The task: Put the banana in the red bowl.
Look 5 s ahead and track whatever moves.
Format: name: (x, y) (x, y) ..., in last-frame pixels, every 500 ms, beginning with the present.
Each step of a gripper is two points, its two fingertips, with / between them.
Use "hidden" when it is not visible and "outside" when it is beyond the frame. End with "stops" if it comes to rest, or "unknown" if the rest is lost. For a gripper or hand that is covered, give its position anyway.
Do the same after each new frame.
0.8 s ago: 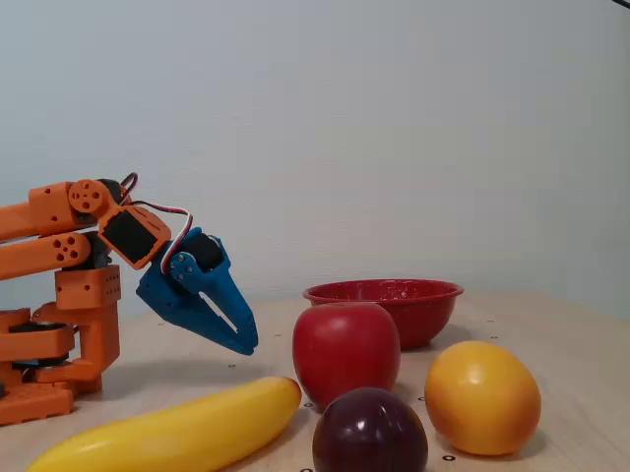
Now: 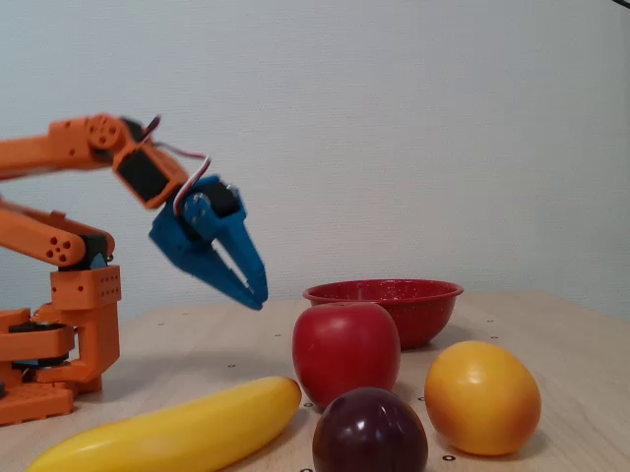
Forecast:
yellow banana: (167, 433) (167, 433) (167, 433) (171, 434) (176, 433) (146, 360) (204, 189) (332, 210) (383, 255) (391, 268) (392, 273)
blue robot gripper: (258, 308)/(265, 299) (191, 331)/(216, 325) (156, 372)/(206, 375) (175, 428)/(254, 447) (213, 430)/(275, 460) (201, 361)/(256, 378) (261, 214)/(317, 194) (333, 222)/(378, 204) (363, 265)/(403, 245) (360, 238)/(390, 221) (350, 192)/(369, 179)

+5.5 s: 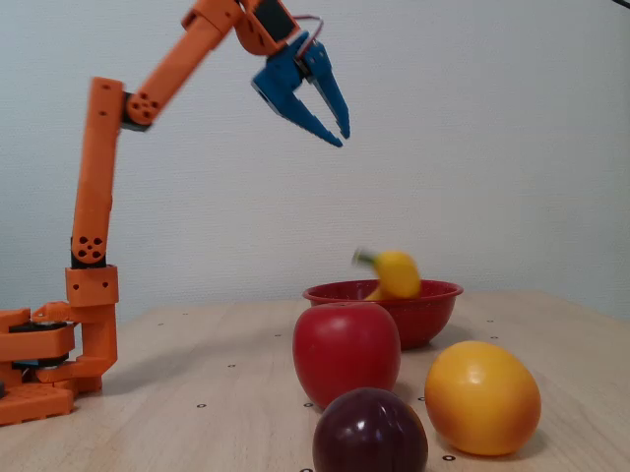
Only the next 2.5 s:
yellow banana: (394, 278) (424, 270) (406, 274) (431, 271) (420, 269) (397, 275)
blue robot gripper: (341, 146)/(348, 138) (283, 181)/(290, 172) (234, 277)/(241, 269) (222, 359)/(229, 351) stops

